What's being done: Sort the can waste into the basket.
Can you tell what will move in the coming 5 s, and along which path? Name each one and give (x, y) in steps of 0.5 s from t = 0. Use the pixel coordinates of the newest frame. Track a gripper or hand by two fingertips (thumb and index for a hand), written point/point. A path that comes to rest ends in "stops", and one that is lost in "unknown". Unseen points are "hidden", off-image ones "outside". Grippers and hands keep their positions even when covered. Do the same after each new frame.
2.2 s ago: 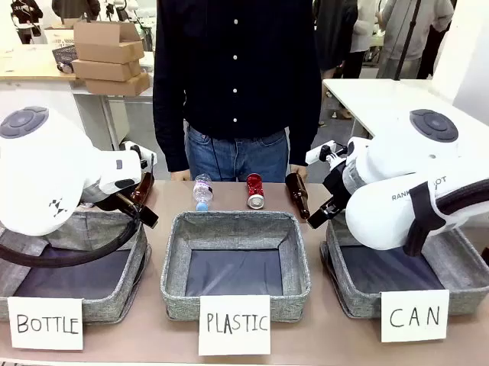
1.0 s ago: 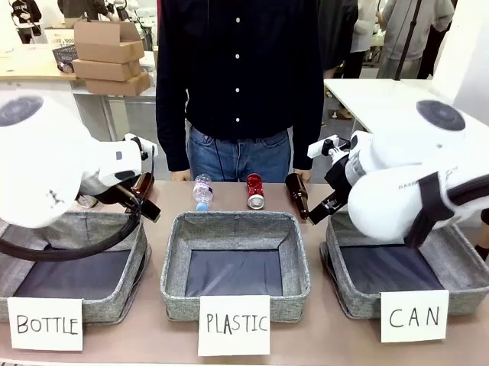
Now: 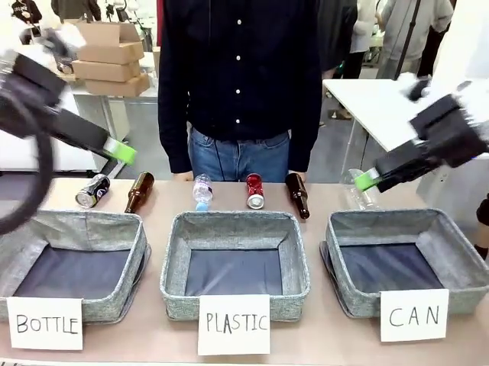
brown glass bottle: (140, 192) (140, 192) (140, 192) (175, 166) hidden hidden (102, 209) (87, 261) (65, 273) (52, 275) (50, 275)
hand on the left: (192, 186)/(185, 195) (191, 184)/(182, 193) (167, 183)/(149, 189) (190, 160)/(170, 169) outside outside (119, 206)/(90, 219) (93, 244)/(75, 266) (158, 167)/(152, 179) (178, 176)/(172, 185) (175, 183)/(169, 193)
hand on the right: (289, 185)/(295, 193) (288, 185)/(294, 193) (288, 185)/(294, 193) (289, 183)/(295, 192) (288, 182)/(294, 190) (289, 180)/(295, 188) (290, 177)/(296, 185) (286, 174)/(292, 181) (284, 178)/(290, 185) (274, 178)/(280, 187) (271, 178)/(277, 187)
robot's left gripper: (134, 159)/(118, 155) (18, 94)/(66, 122) (19, 77)/(72, 117) (4, 72)/(62, 112) stops
robot's right gripper: (377, 188)/(357, 185) (415, 169)/(442, 131) (420, 142)/(453, 94) (423, 144)/(459, 95) (349, 140)/(341, 108) (351, 165)/(323, 153) (327, 161)/(301, 155) (278, 169)/(254, 169) (265, 189)/(239, 190) (268, 190)/(242, 192) (256, 191)/(249, 191)

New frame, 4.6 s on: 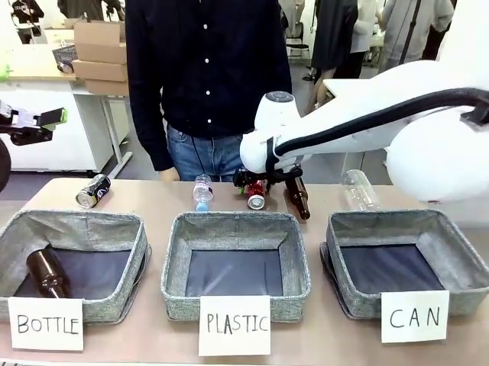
small plastic bottle with blue cap: (202, 191) (202, 191) (202, 191) (204, 191) (225, 79) hidden hidden (228, 258) (219, 272) stops
dented red can: (255, 191) (256, 191) (259, 188) (285, 174) (389, 197) (427, 218) (402, 246) (380, 272) stops
hand on the left: (178, 184)/(172, 193) (175, 183)/(169, 193) (178, 179)/(170, 190) (208, 170)/(190, 185) (227, 80)/(213, 80) outside outside (229, 230)/(216, 252) (215, 218)/(203, 238) (189, 194)/(181, 206) (176, 184)/(170, 193)
hand on the right: (272, 178)/(278, 187) (270, 178)/(276, 187) (270, 179)/(276, 187) (276, 181)/(282, 189) (280, 183)/(286, 191) (280, 184)/(287, 191) (282, 182)/(288, 188) (282, 180)/(289, 183) (278, 180)/(285, 184) (269, 181)/(276, 185) (264, 181)/(271, 186)
robot's right gripper: (267, 190)/(241, 191) (262, 189)/(243, 190) (259, 189)/(246, 189) (274, 168)/(262, 169) (390, 197)/(385, 199) (405, 216)/(400, 222) (402, 209)/(396, 217) (396, 201)/(389, 207) (386, 136)/(400, 105) (384, 143)/(396, 113) (386, 142)/(397, 112)

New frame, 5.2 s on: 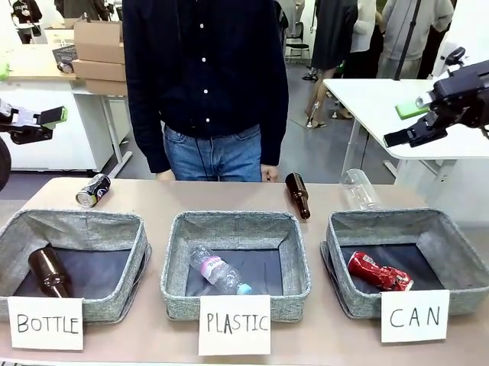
small plastic bottle with blue cap: (219, 271) (219, 271) (219, 271) (219, 271) (219, 271) (219, 271) (219, 271) (205, 267) (196, 264) stops
large clear plastic bottle: (361, 192) (361, 192) (361, 192) (345, 163) (316, 152) (277, 154) (238, 157) (237, 247) (240, 267) stops
hand on the left: (174, 184)/(168, 194) (181, 185)/(175, 194) (194, 183)/(188, 193) (193, 182)/(187, 192) (191, 183)/(185, 192) (189, 183)/(184, 193) (188, 184)/(182, 193) (185, 182)/(181, 191) (181, 183)/(175, 192) (178, 184)/(172, 193) (171, 183)/(164, 193)
hand on the right: (264, 181)/(270, 186) (272, 182)/(278, 188) (344, 175)/(367, 172) (323, 157)/(347, 155) (300, 151)/(323, 156) (276, 152)/(296, 169) (251, 154)/(270, 182) (242, 226)/(264, 255) (250, 188)/(267, 203) (266, 180)/(276, 187) (264, 181)/(270, 185)
robot's left gripper: (6, 72)/(63, 111) (7, 72)/(63, 111) (66, 91)/(74, 120) (95, 136)/(68, 147) (96, 143)/(65, 152) (95, 169)/(64, 172) (110, 174)/(82, 177) (112, 187)/(86, 188) (103, 192)/(93, 192) (98, 194)/(97, 194) (105, 188)/(95, 189)

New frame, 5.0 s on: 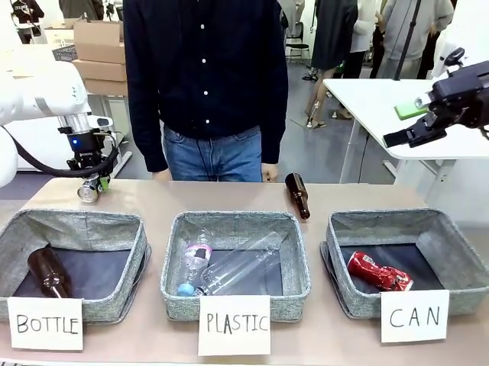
brown glass bottle: (298, 194) (298, 194) (298, 194) (297, 188) (282, 138) (231, 3) hidden hidden hidden hidden hidden
black Pepsi can: (92, 185) (100, 133) (94, 185) (123, 160) (247, 167) (361, 191) (380, 219) (384, 233) (399, 250) (401, 255) (402, 257)
hand on the left: (171, 183)/(164, 193) (173, 184)/(167, 194) (184, 184)/(177, 194) (193, 184)/(186, 194) stops
hand on the right: (264, 181)/(270, 185) (266, 181)/(272, 185) (278, 168)/(284, 169) (282, 182)/(306, 188) (269, 142)/(289, 141) (230, 14)/(241, 2) outside outside outside outside outside
robot's left gripper: (105, 188)/(95, 189) (114, 131)/(105, 134) (110, 184)/(106, 188) (125, 155)/(122, 158) (265, 169)/(266, 162) (374, 200)/(378, 188) (396, 227)/(399, 217) (392, 224)/(396, 208) (369, 223)/(367, 207) (271, 187)/(265, 184) (222, 199)/(215, 205)
robot's right gripper: (385, 142)/(397, 113) (386, 142)/(397, 112) (386, 142)/(397, 113) (395, 137)/(404, 111) outside outside outside stops

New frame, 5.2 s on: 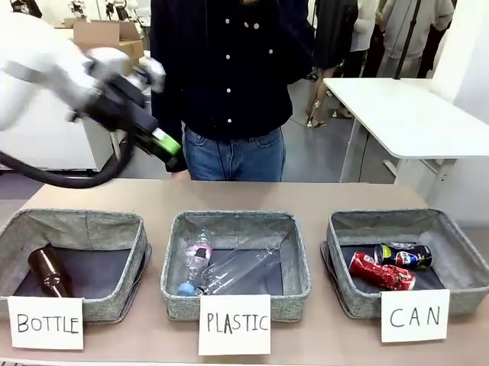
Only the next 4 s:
brown glass bottle: hidden hidden hidden hidden (139, 197) (93, 270) stops
hand on the left: (190, 183)/(183, 193) (200, 181)/(192, 188) (215, 9)/(208, 0) outside (146, 185)/(120, 212) (118, 241)/(92, 257) (156, 161)/(145, 168) (170, 186)/(163, 195) (169, 186)/(162, 195)
hand on the right: outside outside outside (238, 117)/(245, 130) (280, 177)/(285, 182) (272, 177)/(277, 180) (267, 181)/(273, 185) stops
robot's left gripper: (178, 154)/(177, 164) (55, 115)/(89, 137) (77, 114)/(103, 135) stops
robot's right gripper: outside outside/(487, 114) (366, 151)/(356, 113) stops

